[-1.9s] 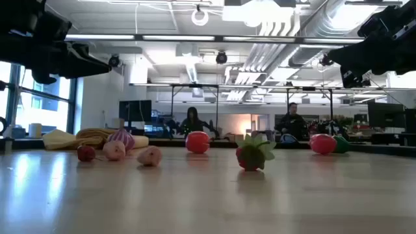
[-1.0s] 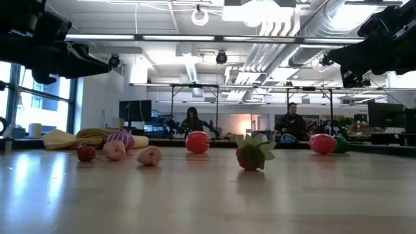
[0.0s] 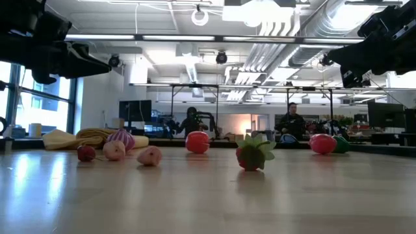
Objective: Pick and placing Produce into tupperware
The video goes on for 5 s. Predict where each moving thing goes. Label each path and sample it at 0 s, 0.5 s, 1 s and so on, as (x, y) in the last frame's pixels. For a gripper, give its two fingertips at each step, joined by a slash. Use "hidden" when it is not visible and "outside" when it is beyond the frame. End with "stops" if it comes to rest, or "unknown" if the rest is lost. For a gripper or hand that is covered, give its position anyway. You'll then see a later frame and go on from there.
robot's left gripper: (111, 70)/(109, 71) (111, 70)/(109, 71) (111, 70)/(109, 71) (111, 67)/(110, 68) (112, 62)/(110, 62) outside outside (89, 3)/outside outside outside outside
robot's right gripper: (329, 58)/(329, 58) (329, 58)/(329, 58) (329, 58)/(329, 58) (326, 60)/(326, 60) (323, 45)/(323, 45) (332, 16)/(332, 16) outside (275, 36)/(274, 36) (263, 32)/(263, 32) (266, 32)/(266, 32) (271, 34)/(271, 35)

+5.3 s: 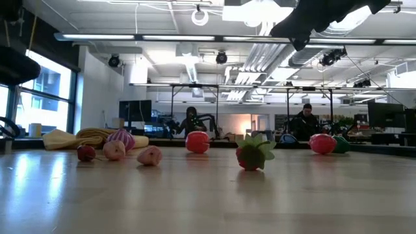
clear plastic tupperware: hidden (3, 136) (30, 134) (60, 133) (105, 136) (152, 139) (177, 139) (196, 140) stops
small pink potato: (114, 150) (114, 150) (121, 150) (137, 150) (153, 148) (159, 148) stops
small pink potato: (150, 156) (150, 156) (150, 156) (160, 156) (196, 157) (229, 157) (233, 157) stops
dark red cherry: (86, 153) (86, 153) (97, 153) (112, 153) (118, 152) stops
robot's left gripper: outside outside (52, 154)/(39, 154) (109, 155)/(97, 156) (162, 155)/(151, 156) (208, 137)/(203, 138) (210, 135)/(207, 136) (211, 134)/(208, 135) (179, 113)/(174, 113) (150, 116)/(146, 117) (153, 129)/(147, 130)
robot's right gripper: (271, 34)/(271, 35) (271, 37)/(271, 37) (272, 37)/(271, 38) (272, 38)/(272, 39) (274, 41)/(274, 41) (274, 42)/(274, 42) (275, 42)/(274, 43) (275, 43)/(275, 43) (277, 45)/(276, 46) stops

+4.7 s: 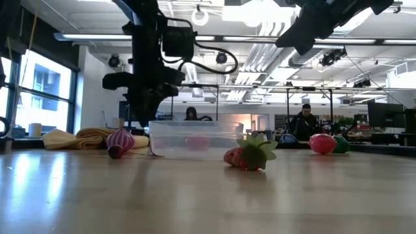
clear plastic tupperware: (196, 140) (196, 140) (208, 140) stops
robot's left gripper: (149, 126)/(145, 127) (153, 129)/(147, 129) (162, 126)/(155, 126) (159, 125)/(153, 125) (163, 70)/(158, 71) (165, 71)/(158, 71) (155, 110)/(149, 112) (156, 112)/(148, 114) (158, 116)/(147, 118) (161, 135)/(150, 137) (163, 148)/(152, 151)
robot's right gripper: (277, 45)/(276, 46) (280, 50)/(280, 50) (289, 45)/(289, 45) (290, 43)/(290, 44) (302, 38)/(302, 38) (314, 30)/(314, 31) stops

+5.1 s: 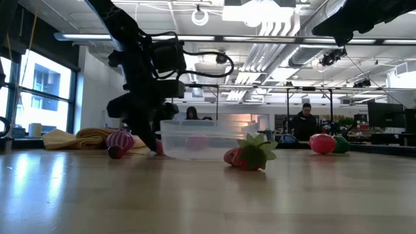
small pink potato: (161, 147) (161, 147) (161, 147) (161, 147) (158, 140) (163, 103) (182, 74) (188, 108) (194, 142) (189, 144) (186, 145)
robot's left gripper: (168, 147)/(157, 150) (167, 148)/(155, 151) (166, 149)/(155, 151) (164, 149)/(158, 151) (159, 150)/(153, 151) (163, 110)/(157, 110) (194, 69)/(187, 68) (198, 132)/(190, 134) (198, 145)/(190, 147) (191, 147)/(183, 148) (191, 147)/(182, 148)

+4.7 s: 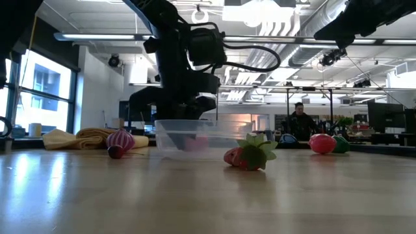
robot's left gripper: (191, 147)/(183, 148) (196, 143)/(183, 146) (198, 114)/(182, 114) (187, 85)/(175, 85) (156, 85)/(144, 82) (126, 112)/(111, 110) (136, 113)/(122, 114) (135, 117)/(121, 118) (136, 117)/(120, 118) (132, 128)/(115, 128) (128, 141)/(111, 141)

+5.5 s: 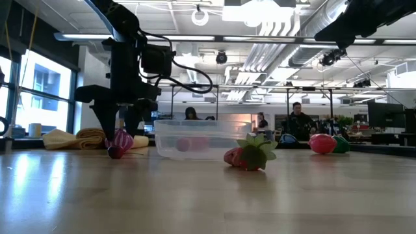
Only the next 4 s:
purple striped onion: (119, 140) (116, 140) (115, 140) (115, 140) (121, 134) (149, 105) (177, 77) (200, 83) (209, 113)
robot's left gripper: (128, 141)/(110, 142) (127, 143)/(106, 143) (122, 152)/(102, 152) (122, 149)/(105, 149) (122, 149)/(105, 149) (136, 138)/(119, 135) (176, 97)/(160, 92) (216, 80)/(197, 82) (223, 125)/(203, 130)

